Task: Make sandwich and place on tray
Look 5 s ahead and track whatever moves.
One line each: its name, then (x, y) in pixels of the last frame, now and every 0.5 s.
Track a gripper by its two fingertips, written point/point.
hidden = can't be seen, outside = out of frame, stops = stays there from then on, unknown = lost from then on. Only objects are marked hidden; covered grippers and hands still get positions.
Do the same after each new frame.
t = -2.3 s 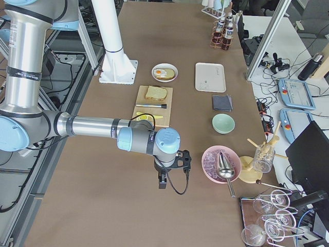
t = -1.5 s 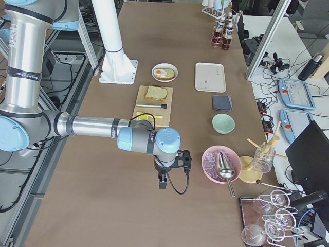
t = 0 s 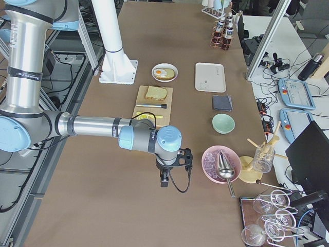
robot's left gripper: outside outside outside/(191, 1) (192, 12)/(190, 14) (192, 16)/(190, 18) stops
robot's right gripper: (163, 165)/(163, 183) (172, 151)/(175, 169) (178, 132)/(180, 150) (178, 118)/(178, 133) (173, 100)/(171, 113) (164, 94)/(161, 105) (160, 93)/(158, 102) (160, 93)/(158, 100) (161, 94)/(159, 100) (161, 96)/(160, 101) (162, 98)/(162, 99)

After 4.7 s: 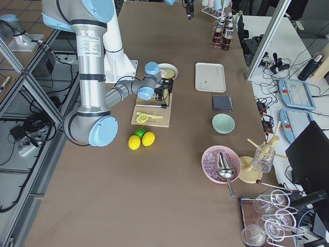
plain bread slice: (156, 93) (161, 90) (165, 88) (168, 77) (167, 71) (167, 71) (167, 72) (166, 73) stops
robot's right gripper: (162, 97)/(161, 101) (163, 97)/(163, 98) (166, 92)/(166, 92) (170, 80)/(170, 80) (169, 68)/(169, 69) (168, 69)/(168, 70) (169, 72)/(169, 73) (169, 73)/(169, 74) (168, 73)/(168, 74) (169, 73)/(169, 74) (169, 69)/(169, 77)

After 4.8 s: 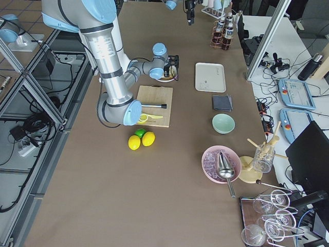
robot's left gripper: (193, 23)/(191, 25) (193, 23)/(191, 25) (192, 30)/(190, 32) (188, 41)/(186, 44) (183, 48)/(180, 52) (175, 54)/(173, 59) (171, 58)/(169, 62) (170, 63)/(169, 66) stops
robot's right gripper: (168, 72)/(168, 76) (173, 67)/(172, 78) (186, 79)/(185, 90) (194, 105)/(195, 117) (186, 140)/(190, 155) (172, 159)/(176, 177) stops

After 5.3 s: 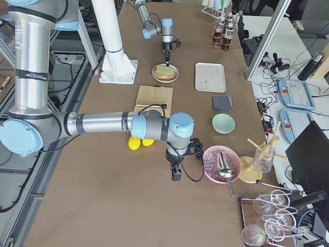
plain bread slice: (165, 71) (167, 70) (173, 67) (187, 63) (196, 67) (205, 70) (213, 73) stops
round white plate: (166, 73) (166, 72) (172, 69) (186, 65) (195, 68) (204, 71) (212, 74) stops
bread slice with fried egg: (165, 74) (167, 73) (173, 71) (187, 67) (196, 70) (205, 73) (213, 76) stops
robot's left gripper: (169, 66)/(168, 66) (168, 66)/(168, 66) (174, 62)/(174, 62) (188, 58)/(188, 58) (202, 61)/(202, 61) (210, 64)/(210, 64) (212, 66)/(212, 66) (211, 65)/(211, 66) (206, 51)/(207, 55) (197, 28)/(196, 30) (195, 5)/(192, 8)

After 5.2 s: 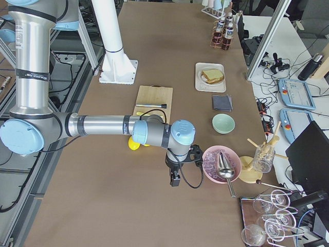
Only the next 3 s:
robot's left gripper: outside/(192, 2) outside outside stops

